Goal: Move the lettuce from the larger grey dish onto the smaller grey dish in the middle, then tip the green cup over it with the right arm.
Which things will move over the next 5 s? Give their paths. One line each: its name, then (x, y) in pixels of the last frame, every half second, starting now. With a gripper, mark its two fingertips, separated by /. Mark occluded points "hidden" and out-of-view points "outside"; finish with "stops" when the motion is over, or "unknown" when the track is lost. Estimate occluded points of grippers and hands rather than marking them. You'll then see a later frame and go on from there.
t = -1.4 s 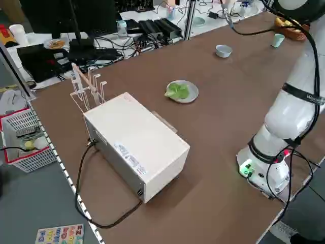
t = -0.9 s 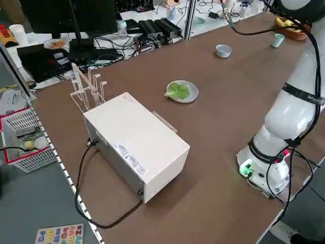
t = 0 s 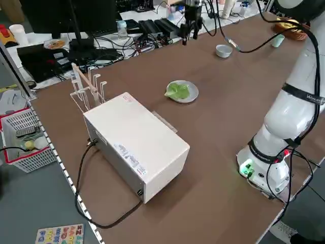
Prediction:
green lettuce leaf: (177, 91) (177, 91) (177, 92) (177, 92) (176, 91) (175, 91) (183, 79) (193, 65) (203, 54) (212, 50) (221, 46)
left gripper: (184, 45)/(195, 39) (181, 61)/(190, 56) (179, 78)/(186, 73) (176, 94)/(181, 90) (174, 93)/(179, 91) (173, 93)/(176, 91) (181, 81)/(183, 80) (191, 66)/(193, 65) (201, 54)/(203, 53) (211, 50)/(213, 49) (221, 46)/(223, 45)
right gripper: outside outside outside (280, 33)/(287, 38) (278, 34)/(284, 39) (276, 36)/(282, 41) (276, 36)/(281, 42) (275, 37)/(281, 42) (275, 37)/(280, 42) (275, 35)/(280, 40) (274, 34)/(280, 39)

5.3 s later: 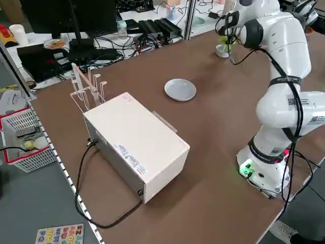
green lettuce leaf: (226, 43) (225, 44) (224, 45) (223, 46) (222, 47) stops
light green cup: hidden hidden hidden hidden hidden hidden hidden (239, 29) (237, 33) (237, 36) (237, 37)
left gripper: (226, 44)/(229, 43) (226, 45)/(230, 43) (224, 44)/(229, 42) (222, 40)/(227, 37) (220, 36)/(225, 33) (211, 30)/(216, 26) (190, 22)/(196, 17) (172, 17)/(181, 11) (162, 18)/(177, 11) outside outside
right gripper: (274, 33)/(279, 38) (272, 29)/(277, 34) (268, 27)/(273, 32) (263, 25)/(268, 30) (258, 23)/(263, 28) (252, 23)/(257, 28) (244, 26)/(248, 30) (239, 28)/(242, 33) (238, 32)/(240, 36) (237, 35)/(239, 39) (237, 35)/(239, 40)

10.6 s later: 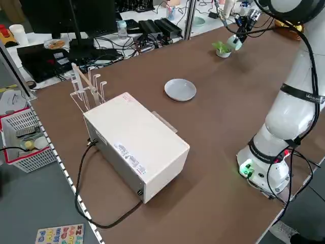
light green cup: (235, 43) (235, 43) (236, 42) (236, 42) (239, 38) (249, 33) (266, 30) (270, 34) (274, 37) (276, 39) (276, 40)
right gripper: (235, 39)/(235, 43) (235, 39)/(235, 43) (235, 38)/(235, 42) (236, 37)/(235, 41) (239, 34)/(239, 38) (249, 30)/(251, 35) (266, 29)/(269, 35) (269, 32)/(273, 38) (273, 34)/(278, 40) (274, 34)/(282, 40) (274, 30)/(284, 37)

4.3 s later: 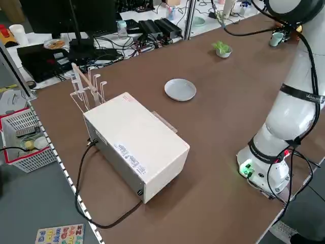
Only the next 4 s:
right gripper: (275, 36)/(281, 42) (274, 32)/(283, 39) (274, 28)/(285, 35) (275, 20)/(286, 27) outside outside outside outside outside

